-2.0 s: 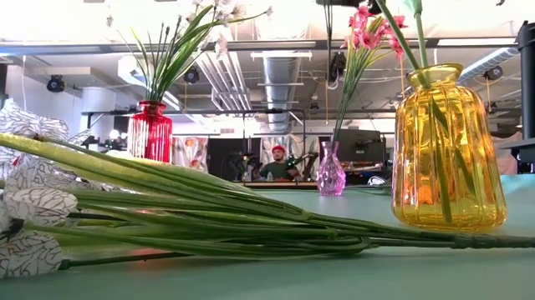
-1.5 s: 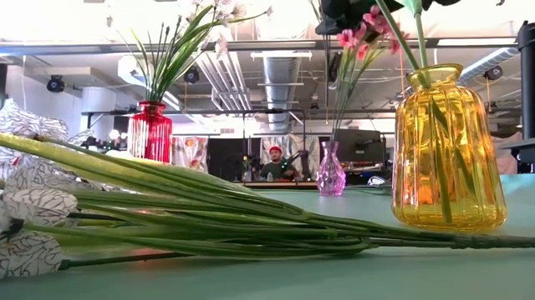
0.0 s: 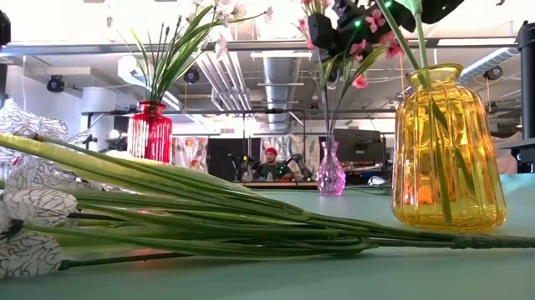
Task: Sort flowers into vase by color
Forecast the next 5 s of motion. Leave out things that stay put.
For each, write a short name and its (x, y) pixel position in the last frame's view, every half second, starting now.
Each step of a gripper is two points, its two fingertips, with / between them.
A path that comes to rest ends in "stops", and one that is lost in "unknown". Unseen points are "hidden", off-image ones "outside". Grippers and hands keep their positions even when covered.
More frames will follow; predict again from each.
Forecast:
small purple glass vase: (331, 171) (323, 171) (314, 171) (309, 171) stops
pink flower bunch: (358, 73) (357, 74) (357, 75) (356, 77) (352, 78) (348, 80) (346, 81) (344, 81) (342, 82) (339, 84) (339, 86)
pink flower bunch: (315, 43) (315, 45) (315, 46) (314, 47) (314, 46) (314, 46) (314, 47) (312, 48) (311, 49) (308, 51) (305, 56)
robot's right gripper: (311, 61)/(311, 61) (305, 74)/(305, 74) (308, 69)/(308, 69) (312, 64)/(312, 64) (310, 61)/(310, 61) (309, 62)/(309, 62) (307, 57)/(307, 57) (304, 64)/(304, 64) (303, 64)/(303, 64) (303, 68)/(303, 68) (298, 77)/(299, 77)

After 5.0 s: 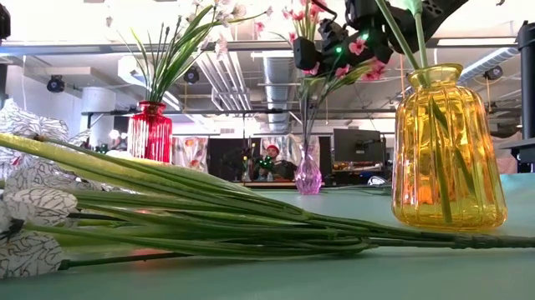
small purple glass vase: (308, 172) (298, 172) (285, 172) (282, 172) stops
pink flower bunch: (339, 86) (336, 92) (331, 96) (322, 90) (314, 86) (311, 86) (305, 84) stops
pink flower bunch: (305, 56) (306, 61) (310, 52) (303, 37) (296, 22) (288, 13) (283, 21) hidden hidden hidden hidden
robot's right gripper: (298, 77)/(299, 77) (297, 86)/(297, 86) (298, 78)/(298, 78) (290, 62)/(290, 62) (286, 42)/(286, 42) (280, 10)/(281, 10) outside outside outside outside outside

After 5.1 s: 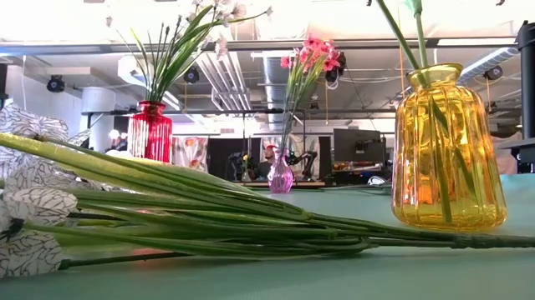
pink flower bunch: hidden hidden hidden hidden (262, 13) (262, 25) (261, 38) (260, 50) (259, 58) stops
robot's right gripper: outside outside outside outside outside (260, 51)/(260, 51) (261, 69)/(262, 69) (261, 80)/(261, 81) (265, 91)/(265, 91) stops

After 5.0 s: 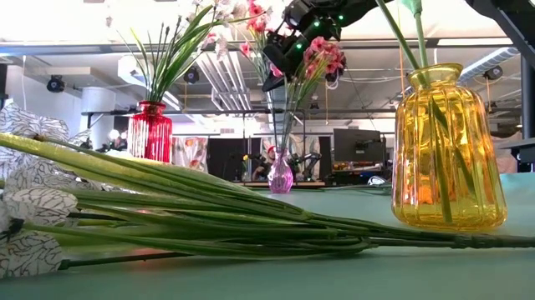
pink flower bunch: (259, 58) (254, 72) (249, 85) stops
robot's left gripper: outside outside outside outside outside outside (186, 3)/outside (176, 14)/(177, 9) (160, 0)/outside outside outside
robot's right gripper: (263, 90)/(263, 90) (263, 91)/(263, 91) (263, 91)/(265, 92) (262, 87)/(267, 89) (262, 65)/(268, 69) (265, 35)/(273, 41) outside/(280, 5) outside outside outside outside

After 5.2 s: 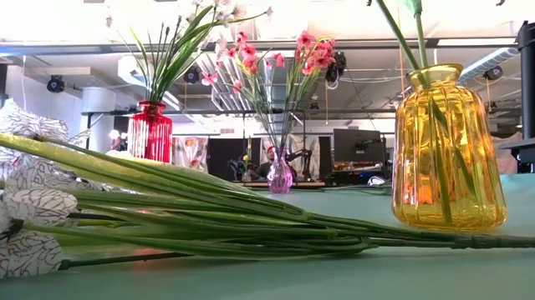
green-stemmed tulip: (415, 67) (415, 67) (415, 67) (415, 67) (399, 67) (403, 69) stops
robot's right gripper: outside outside outside (409, 160)/(381, 147) (380, 215)/(361, 187) (384, 225)/(363, 195) (422, 241)/(383, 203) outside outside/(525, 216) outside/(490, 198) outside

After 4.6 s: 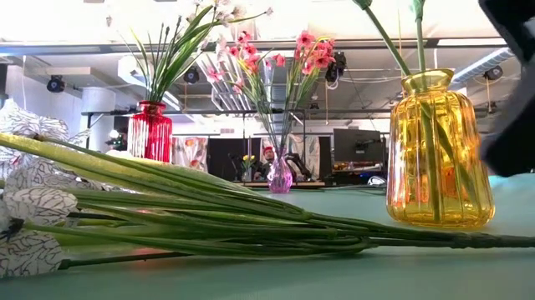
yellow ribbed glass vase: (438, 154) (438, 154) (438, 154) (418, 154) (405, 154) stops
green-stemmed tulip: (405, 70) (405, 70) (405, 70) (386, 72) (374, 73) stops
green-stemmed tulip: (425, 93) (425, 93) (425, 93) (408, 94) (398, 94) stops
white patterned flower bunch with long leaves: (180, 208) (180, 208) (180, 208) (175, 210) (167, 170) (163, 129) hidden hidden hidden hidden hidden
robot's right gripper: outside/(500, 182) outside outside/(491, 238) (490, 281)/(450, 259) (479, 275)/(476, 274) outside outside outside outside outside outside

